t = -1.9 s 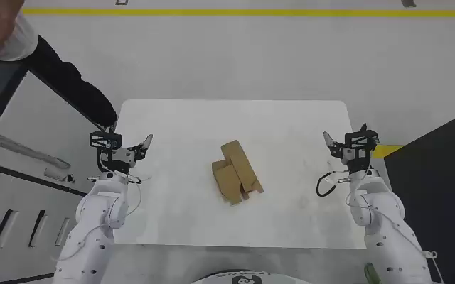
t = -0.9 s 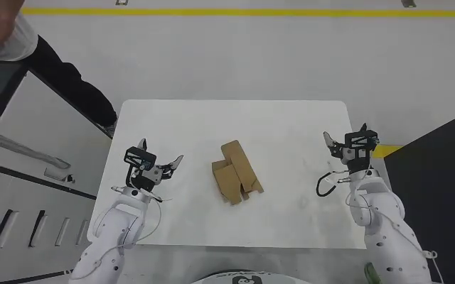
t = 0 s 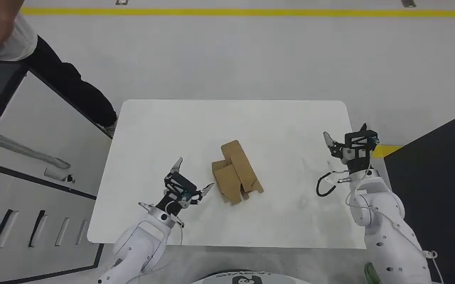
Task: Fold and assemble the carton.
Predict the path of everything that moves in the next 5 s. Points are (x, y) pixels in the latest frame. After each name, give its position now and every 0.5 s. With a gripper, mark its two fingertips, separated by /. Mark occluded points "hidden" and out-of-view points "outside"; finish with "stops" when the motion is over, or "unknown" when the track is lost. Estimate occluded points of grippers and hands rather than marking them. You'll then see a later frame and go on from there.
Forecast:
brown cardboard carton: (237, 173) (237, 173) (237, 173) (237, 173) (237, 173) (237, 173) (237, 173) (237, 173) (236, 170) (242, 166) (249, 162)
robot's left gripper: (178, 157)/(215, 185) (221, 171)/(244, 207) (227, 175)/(246, 211) (234, 179)/(251, 214) (234, 178)/(250, 211) (233, 177)/(246, 208) (236, 177)/(241, 206) (237, 181)/(240, 204) (235, 185)/(236, 192) (239, 175)/(239, 176) (245, 165)/(245, 165)

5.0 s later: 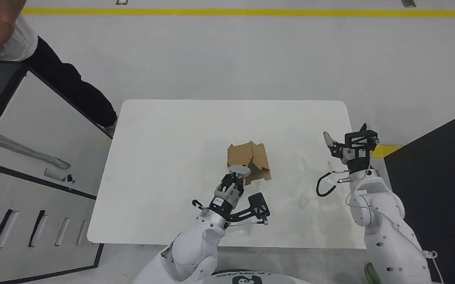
brown cardboard carton: (249, 162) (250, 159) (252, 158) (255, 158) (241, 153) (229, 144) (227, 137) (232, 141) (237, 144) (243, 161) (248, 179)
robot's left gripper: (245, 165)/(245, 165) (246, 163)/(246, 164) (229, 158)/(229, 158) (229, 158)/(229, 159) (203, 156)/(203, 156) (192, 148)/(193, 148) (181, 140)/(181, 140) (182, 140)/(182, 141) (192, 155)/(193, 155) (204, 167)/(204, 168) (211, 169)/(212, 170)

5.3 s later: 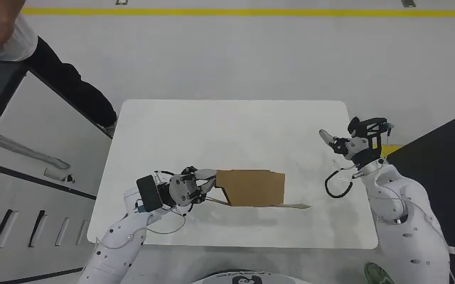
brown cardboard carton: (252, 189) (253, 186) (254, 187) (256, 189) (260, 188) (264, 187) (265, 186) (267, 187) (270, 190) (274, 190) (274, 184)
robot's left gripper: (219, 174)/(219, 175) (223, 173)/(224, 173) (233, 178)/(233, 178) (235, 181)/(235, 181) (241, 183)/(241, 183) (245, 184)/(246, 185) (245, 183)/(245, 183) (244, 185)/(244, 185) (247, 188)/(247, 188) (250, 189)/(250, 189) (251, 189)/(251, 190)
robot's right gripper: (317, 133)/(356, 122) (316, 137)/(345, 125) (317, 138)/(321, 143) (322, 138)/(314, 151) (327, 139)/(300, 168) (315, 146)/(290, 175) (318, 150)/(289, 181) (310, 151)/(284, 185) (300, 155)/(279, 184) (284, 168)/(275, 184) (278, 176)/(275, 183)

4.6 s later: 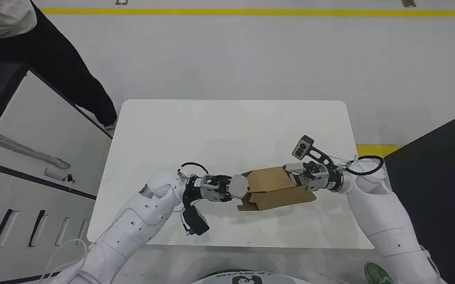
brown cardboard carton: (274, 190) (274, 183) (274, 176) (274, 169) (276, 159) (275, 153) stops
robot's left gripper: (250, 189)/(250, 189) (251, 190)/(251, 190) (236, 168)/(248, 186) (202, 148)/(236, 181) (202, 148)/(236, 181) (196, 144)/(230, 179) (195, 132)/(230, 171) (214, 139)/(227, 153) (228, 143)/(229, 143) (227, 142)/(227, 143) (210, 136)/(210, 137)
robot's right gripper: (283, 170)/(275, 184) (276, 180)/(275, 183) (279, 175)/(278, 175) (285, 165)/(285, 165) (291, 158)/(291, 158) (286, 151)/(286, 151) stops

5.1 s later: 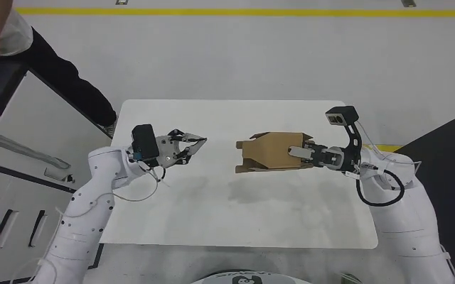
brown cardboard carton: (274, 152) (271, 153) (269, 153) (264, 149) (262, 148) (262, 146) (262, 146) (261, 146) stops
robot's left gripper: (208, 138)/(208, 138) (218, 143)/(218, 144) (226, 148)/(226, 148) (236, 153)/(236, 154) (243, 162)/(243, 162) (244, 165)/(244, 166) (232, 151)/(232, 152) (240, 160)/(240, 161) (236, 156)/(236, 157) (239, 156)/(239, 157) (247, 164)/(247, 165)
robot's right gripper: (286, 151)/(285, 151) (282, 152)/(282, 152) (278, 149)/(278, 149) (271, 147)/(271, 147) (269, 144)/(269, 144) (270, 141)/(269, 141) (271, 141)/(271, 141) (268, 142)/(268, 142) (269, 140)/(269, 140) (267, 142)/(266, 142) (265, 139)/(265, 139)

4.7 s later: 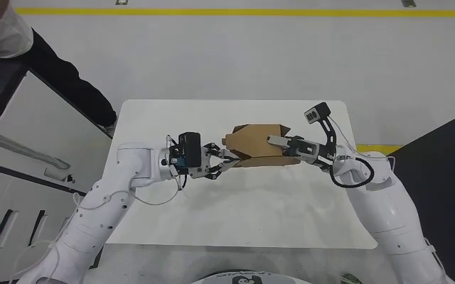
brown cardboard carton: (259, 146) (258, 145) (257, 147) (258, 153) (260, 160) (259, 165) (256, 166) (255, 169) (257, 164) (260, 157) (260, 158)
robot's left gripper: (242, 159)/(242, 159) (253, 168)/(253, 169) (256, 164)/(256, 165) (245, 156)/(245, 156) (242, 151)/(242, 152) (237, 145)/(237, 145) (238, 144)/(238, 145) (237, 143)/(237, 144) (232, 139)/(232, 140) (232, 146)/(232, 146) (231, 145)/(231, 146)
robot's right gripper: (266, 141)/(266, 141) (264, 139)/(264, 139) (265, 139)/(265, 139) (275, 141)/(275, 141) (271, 155)/(270, 155) (268, 164)/(268, 164) (265, 169)/(264, 169) (263, 170)/(263, 170) (267, 158)/(267, 158) stops

